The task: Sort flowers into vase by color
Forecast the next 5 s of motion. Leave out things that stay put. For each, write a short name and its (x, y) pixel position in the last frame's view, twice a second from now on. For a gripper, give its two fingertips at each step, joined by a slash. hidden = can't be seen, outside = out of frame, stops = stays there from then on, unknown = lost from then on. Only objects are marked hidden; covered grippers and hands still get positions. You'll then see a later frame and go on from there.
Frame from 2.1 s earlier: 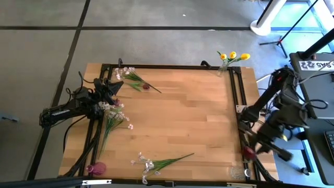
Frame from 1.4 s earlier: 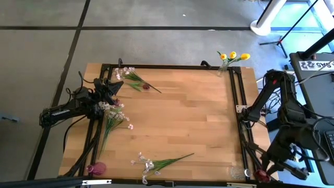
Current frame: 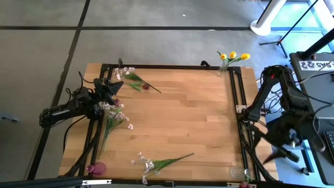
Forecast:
dark red tulip: (138, 86) (138, 86) (138, 86) (138, 86) (138, 86) (138, 86) (139, 84) (143, 83) (149, 80) (162, 85) (169, 98)
robot's left gripper: (124, 82)/(124, 82) (124, 82)/(124, 82) (122, 81)/(122, 81) (136, 87)/(136, 87) (132, 87)/(132, 87) (127, 84)/(130, 87) (131, 82)/(133, 86) (134, 84)/(136, 87) (142, 88)/(142, 89) (160, 91)/(160, 91) (172, 102)/(172, 102)
robot's right gripper: (262, 164)/(249, 154) (219, 141)/(214, 129) (174, 108)/(175, 98) (166, 93)/(170, 84) (166, 101)/(167, 92) (167, 106)/(168, 97) (167, 105)/(168, 97) (167, 105)/(168, 97) (168, 106)/(169, 97) (172, 100)/(172, 89) (184, 101)/(182, 89)

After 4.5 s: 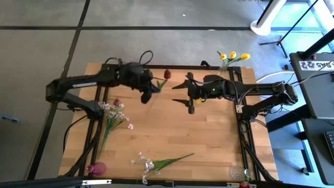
dark red tulip: (162, 85) (169, 98) (180, 99) (177, 98) (198, 100) (230, 135) (249, 157) (263, 167) (269, 174) (264, 177) (259, 180)
robot's left gripper: (160, 91)/(160, 91) (172, 102)/(172, 102) (182, 102)/(182, 103) (180, 98)/(181, 101) (159, 100)/(159, 105) (155, 108)/(153, 114) (150, 125)/(147, 132) (145, 133)/(141, 141) (159, 130)/(156, 137) (163, 123)/(161, 130) (166, 116)/(165, 123)
robot's right gripper: (172, 100)/(172, 89) (184, 101)/(182, 89) (180, 103)/(178, 94) (174, 97)/(174, 96) (193, 103)/(193, 102) (227, 137)/(227, 137) (248, 157)/(247, 157) (267, 176)/(267, 176) (269, 175)/(268, 175) (273, 179)/(272, 179) (261, 180)/(260, 180)

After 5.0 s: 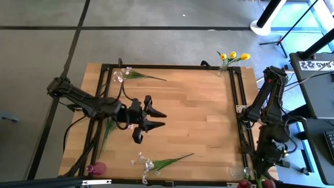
dark red tulip: (245, 179) (246, 172) stops
dark red tulip: (259, 180) (254, 172) (253, 168) stops
dark red tulip: (113, 113) (113, 113) (113, 113) (113, 113) (113, 113) (113, 113) (113, 113) (113, 113) (114, 113) (130, 100) (156, 90)
pale pink blossom sprig: (112, 124) (112, 124) (112, 124) (112, 124) (112, 124) (112, 124) (112, 125) (113, 126) (113, 125) (127, 112) (153, 100)
clear glass vase: (240, 172) (238, 164) (238, 160) stops
robot's left gripper: (166, 116)/(165, 123) (170, 108)/(168, 115) (172, 107)/(171, 112) (168, 119)/(168, 123) (133, 120)/(136, 123) (117, 92)/(122, 94) (113, 104)/(118, 105) (115, 106)/(121, 107) (115, 108)/(121, 109) (135, 94)/(135, 94) (168, 80)/(168, 81)
robot's right gripper: (261, 180)/(260, 180) (261, 178)/(257, 176) (266, 156)/(255, 150) (252, 127)/(246, 116) (235, 111)/(235, 99) (211, 113)/(211, 102) (207, 119)/(207, 108) (210, 118)/(210, 107) (210, 118)/(210, 106) (213, 114)/(213, 102) (211, 108)/(213, 96)

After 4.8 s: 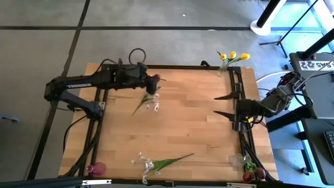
dark red tulip: (149, 87) (165, 95) (181, 103) (195, 105) (232, 123) (253, 134) (266, 143) (273, 149) (275, 152) (273, 156) (269, 161)
pale pink blossom sprig: (147, 98) (162, 102) (176, 106) (179, 107) stops
robot's left gripper: (159, 80)/(159, 80) (181, 92)/(181, 94) (189, 103)/(189, 104) (181, 106)/(180, 111) (163, 116)/(161, 123) (158, 123)/(155, 130) (163, 124)/(160, 131) (165, 124)/(162, 131) (165, 124)/(163, 131) (166, 123)/(163, 130) (166, 121)/(164, 127)
robot's right gripper: (213, 111)/(214, 100) (197, 109)/(199, 97) (185, 108)/(185, 103) (187, 105)/(187, 105) (225, 120)/(225, 120) (253, 140)/(253, 140) (269, 151)/(269, 150) (283, 148)/(282, 148) (278, 158)/(278, 158) (279, 160)/(279, 160) (280, 167)/(280, 167)

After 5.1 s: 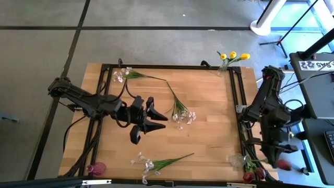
dark red tulip: (269, 162) (261, 161) (262, 156) (259, 152) (256, 152) (253, 152) stops
robot's left gripper: (167, 119)/(165, 126) (167, 118)/(165, 124) (172, 108)/(171, 114) (174, 102)/(173, 107) (172, 116)/(172, 120) (170, 118)/(170, 122) (167, 106)/(169, 110) (179, 102)/(182, 104) (173, 91)/(174, 96) (179, 93)/(178, 97) (179, 101)/(176, 105)
robot's right gripper: (276, 169)/(276, 169) (268, 168)/(262, 166) (269, 158)/(256, 153) (261, 154)/(248, 147) (259, 157)/(246, 151) (259, 152)/(247, 145) (267, 148)/(254, 142) (262, 132)/(251, 123) (244, 115)/(239, 102) (240, 97)/(240, 84) (238, 103)/(238, 90)

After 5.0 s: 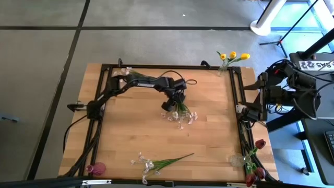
pale pink blossom sprig: (180, 107) (187, 115) (175, 116) (172, 124) (168, 132) (169, 132) (172, 124) (104, 135) (72, 145) (64, 153) (62, 156)
robot's left gripper: (179, 101)/(176, 105) (183, 112)/(183, 112) (171, 116)/(171, 116) (165, 121)/(168, 124) (162, 130)/(167, 133) (166, 132)/(167, 133) (166, 125)/(166, 126) (115, 134)/(115, 134) (83, 149)/(83, 149) (73, 160)/(73, 160) (76, 160)/(76, 160)
robot's right gripper: (238, 103)/(238, 90) (238, 102)/(238, 89) (238, 118)/(235, 105) (237, 135)/(232, 123) (238, 137)/(233, 124) (238, 136)/(233, 124) (236, 134)/(232, 121) (225, 111)/(228, 98) (217, 106)/(222, 94) (213, 101)/(218, 90) (209, 95)/(214, 85)

